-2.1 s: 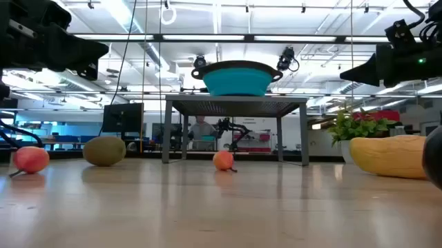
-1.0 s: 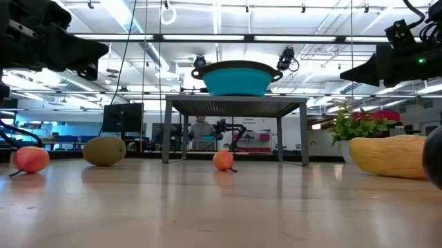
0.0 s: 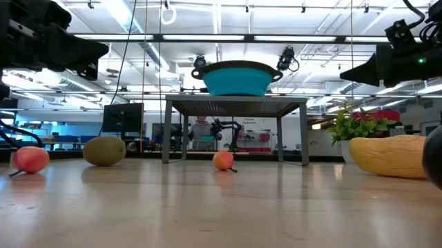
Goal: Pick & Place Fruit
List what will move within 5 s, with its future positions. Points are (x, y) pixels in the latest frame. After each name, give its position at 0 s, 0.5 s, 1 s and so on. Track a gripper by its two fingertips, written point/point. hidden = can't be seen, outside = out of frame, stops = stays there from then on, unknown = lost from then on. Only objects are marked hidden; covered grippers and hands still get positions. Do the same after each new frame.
robot's left gripper: (107, 50)/(105, 49) (107, 50)/(105, 49) (107, 50)/(106, 48) (114, 31)/(113, 29) (119, 39)/(118, 37) (136, 58)/(135, 57) (142, 90)/(137, 86) (124, 108)/(119, 103) (117, 125)/(109, 122) (111, 144)/(101, 145) (114, 153)/(105, 158)
robot's right gripper: (341, 76)/(341, 76) (341, 76)/(341, 76) (341, 76)/(341, 76) (341, 76)/(341, 76) (341, 74)/(341, 74) (341, 63)/(341, 63) (340, 73)/(340, 73) (339, 73)/(339, 73) stops

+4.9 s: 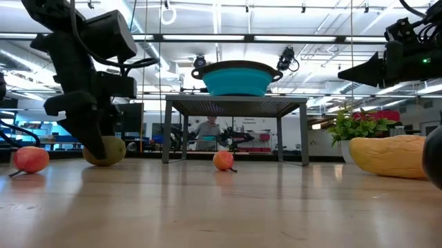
brown kiwi: (104, 151) (104, 151) (104, 151) (104, 151) (113, 143) (178, 60) (192, 56) (206, 53) (220, 50) (223, 59) (226, 59)
robot's left gripper: (113, 154)/(103, 158) (113, 154)/(104, 158) (112, 154)/(104, 158) (112, 154)/(105, 158) (123, 146)/(115, 148) (188, 60)/(187, 60) (213, 16)/(222, 12) (214, 23)/(223, 18) (218, 50)/(229, 49) (220, 58)/(231, 56) (224, 64)/(234, 62)

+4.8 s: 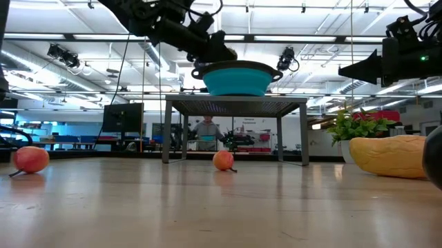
robot's left gripper: (224, 62)/(235, 59) (225, 64)/(237, 59) (224, 61)/(237, 55) (221, 32)/(231, 21) (221, 40)/(231, 26) (220, 35)/(229, 21) (219, 39)/(226, 22) (209, 27)/(213, 3) (196, 29)/(203, 6) (196, 29)/(202, 8) (197, 33)/(205, 15)
robot's right gripper: (339, 73)/(339, 73) (339, 73)/(339, 73) (339, 73)/(339, 73) (337, 69)/(337, 70) (324, 62)/(324, 62) (320, 53)/(316, 59) (358, 57)/(347, 77) (435, 90)/(417, 112) (440, 103)/(425, 124) (415, 112)/(404, 131) (405, 132)/(396, 144)

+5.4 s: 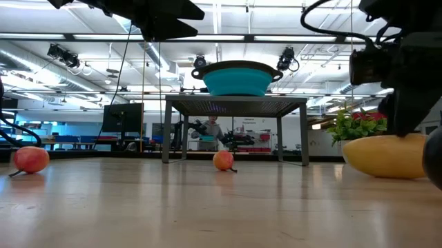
yellow papaya: (392, 156) (400, 159) (404, 159) (405, 159) (393, 147) (336, 99) (279, 52) (244, 34) (241, 56) hidden hidden
robot's left gripper: (197, 33)/(205, 15) (197, 34)/(204, 17) (197, 34)/(204, 16) (197, 35)/(204, 17) (197, 35)/(204, 17) (197, 34)/(204, 17) (197, 36)/(205, 19) (196, 37)/(204, 21) (196, 38)/(204, 21) (196, 39)/(203, 23) (195, 41)/(202, 26)
robot's right gripper: (400, 137)/(392, 149) (408, 141)/(392, 152) (423, 159)/(401, 166) (423, 159)/(400, 165) (413, 146)/(393, 156) (295, 33)/(288, 52) (256, 7)/(264, 16) (236, 38)/(248, 41) (234, 53)/(246, 54) (234, 55)/(248, 55) (232, 16)/(243, 23)

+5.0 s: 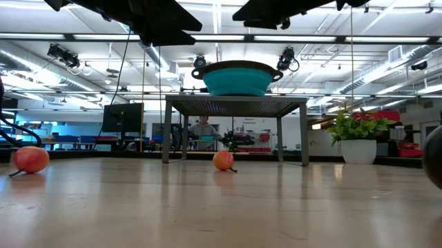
robot's left gripper: (195, 41)/(202, 26) (195, 41)/(202, 26) (194, 43)/(202, 28) (193, 44)/(201, 30) (193, 45)/(201, 31) (192, 47)/(200, 33) (192, 47)/(200, 33) (192, 49)/(199, 36) stops
robot's right gripper: (232, 16)/(243, 23) (233, 14)/(235, 30) (213, 81)/(218, 89) (212, 111)/(218, 115) (215, 144)/(224, 141) (216, 162)/(225, 158) (216, 163)/(225, 158) (218, 164)/(227, 160) (217, 162)/(226, 159) (217, 160)/(225, 155) (215, 173)/(222, 167)

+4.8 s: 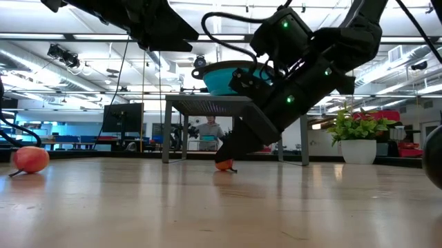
small orange-red fruit with stem: (223, 161) (223, 161) (221, 161) (219, 129) hidden hidden hidden hidden hidden hidden hidden
robot's left gripper: (192, 49)/(199, 36) (191, 49)/(199, 37) (191, 50)/(199, 37) (191, 50)/(198, 37) (192, 48)/(200, 34) (193, 47)/(200, 32) (193, 47)/(200, 33) (192, 49)/(199, 35) (192, 49)/(199, 35) (191, 53)/(199, 36) (118, 120)/(112, 102)
robot's right gripper: (216, 163)/(223, 159) (216, 172)/(223, 167) (217, 172)/(222, 168) (212, 135)/(217, 134) (234, 41)/(243, 40) (237, 46)/(246, 45) (238, 57)/(248, 56) (243, 26)/(254, 26) (255, 48)/(259, 54) (275, 90)/(276, 98) (278, 95)/(279, 100)

